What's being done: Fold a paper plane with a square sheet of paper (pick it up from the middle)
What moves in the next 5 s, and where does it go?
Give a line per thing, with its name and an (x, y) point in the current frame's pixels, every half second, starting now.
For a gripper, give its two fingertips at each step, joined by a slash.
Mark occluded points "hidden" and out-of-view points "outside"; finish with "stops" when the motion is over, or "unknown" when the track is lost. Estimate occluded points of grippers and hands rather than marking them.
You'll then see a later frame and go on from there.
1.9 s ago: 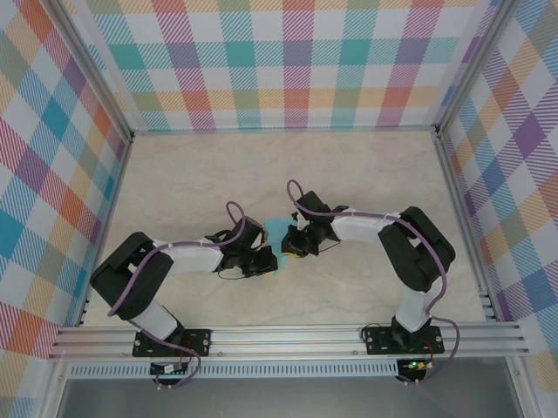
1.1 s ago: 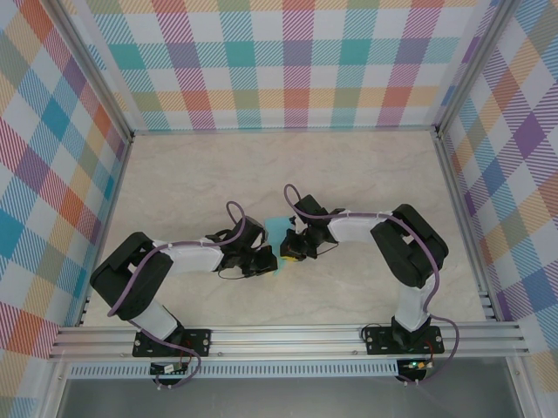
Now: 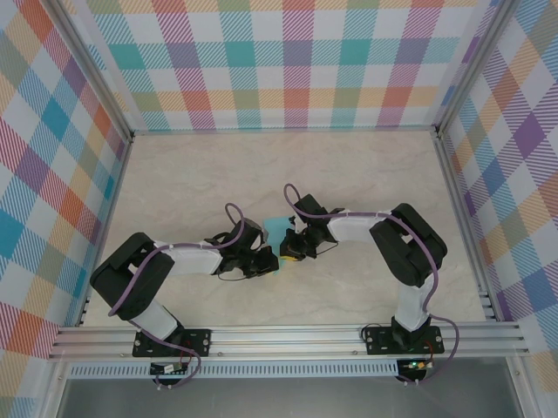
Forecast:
robot's right gripper: (281, 257)/(282, 257) (282, 256)/(284, 256) (283, 254)/(284, 255) (294, 236)/(295, 236) (284, 244)/(285, 244) (285, 251)/(286, 251) (297, 234)/(298, 234) (282, 252)/(283, 252) stops

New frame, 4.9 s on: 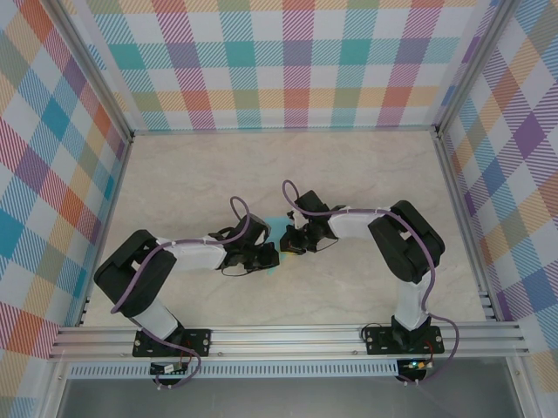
robot's left gripper: (276, 262)/(278, 262) (276, 265)/(277, 264) (275, 269)/(276, 269) (272, 274)/(273, 273) (259, 265)/(262, 265) (269, 253)/(271, 253) (273, 246)/(275, 246) (272, 246)/(274, 246) (265, 250)/(267, 250) (265, 250)/(266, 250) (260, 251)/(262, 251)
robot's right gripper: (281, 252)/(282, 252) (281, 252)/(282, 253) (281, 252)/(282, 253) (281, 252)/(282, 253) (281, 250)/(283, 251) (284, 239)/(290, 241) (295, 235)/(307, 239) (296, 239)/(308, 244) (290, 243)/(298, 247) (285, 245)/(290, 248) (284, 246)/(284, 247)

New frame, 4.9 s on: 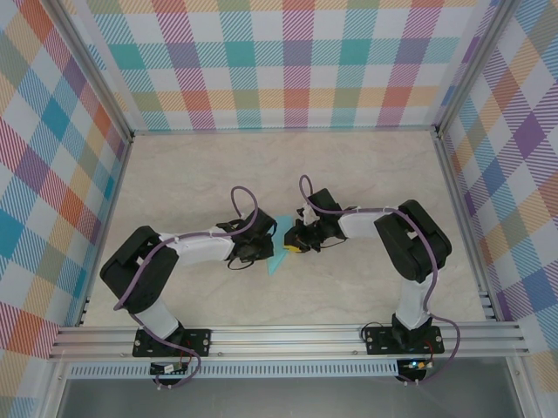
teal folded paper: (278, 239) (289, 226) (291, 226) (291, 233) (290, 236) (288, 238) (287, 239) (287, 240) (285, 241) stops
robot's left gripper: (264, 251)/(265, 250) (244, 234)/(253, 233) (240, 234)/(260, 235) (251, 239)/(271, 247) (265, 243)/(279, 253) (274, 247)/(281, 254) (277, 249)/(281, 253) (279, 250)/(280, 251) (277, 254)/(278, 254) stops
robot's right gripper: (283, 246)/(285, 247) (291, 230)/(292, 230) (291, 221)/(291, 221) (290, 234)/(290, 234) (290, 238)/(290, 239) (288, 240)/(288, 240) (286, 242)/(287, 242) (289, 229)/(302, 242) (291, 236)/(298, 240) (287, 241)/(294, 245) (285, 241)/(293, 247)

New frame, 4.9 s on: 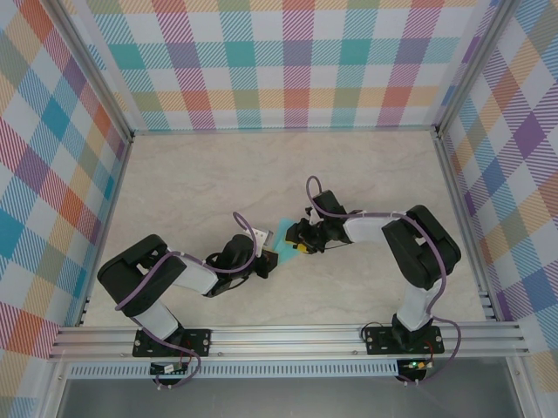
robot's left gripper: (276, 255)/(278, 256) (268, 250)/(278, 253) (260, 245)/(272, 244) (273, 243)/(280, 241) (277, 245)/(280, 244) (276, 247)/(277, 246) (275, 247)/(276, 247) (275, 248)/(276, 248) (275, 237)/(276, 236) (275, 239)/(276, 239) (277, 241)/(278, 241)

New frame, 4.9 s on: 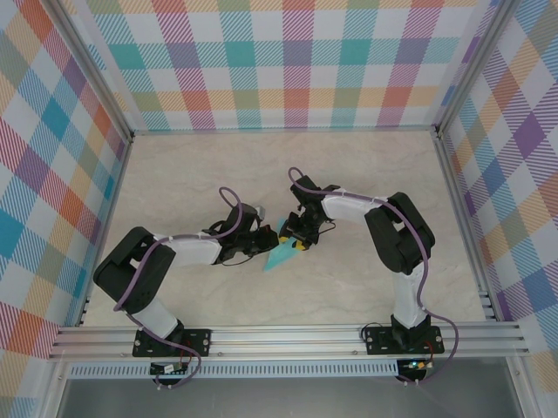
robot's left gripper: (277, 241)/(278, 241) (277, 242)/(278, 242) (276, 245)/(277, 245) (277, 245)/(277, 244) (271, 244)/(276, 242) (273, 254)/(278, 253) stops
robot's right gripper: (284, 245)/(295, 250) (284, 244)/(295, 250) (284, 245)/(295, 250) (285, 246)/(295, 250) (285, 245)/(295, 250) (285, 245)/(295, 250) (285, 245)/(295, 250) (285, 242)/(295, 246) (286, 243)/(294, 245) (284, 241)/(293, 244) (278, 238)/(287, 240)

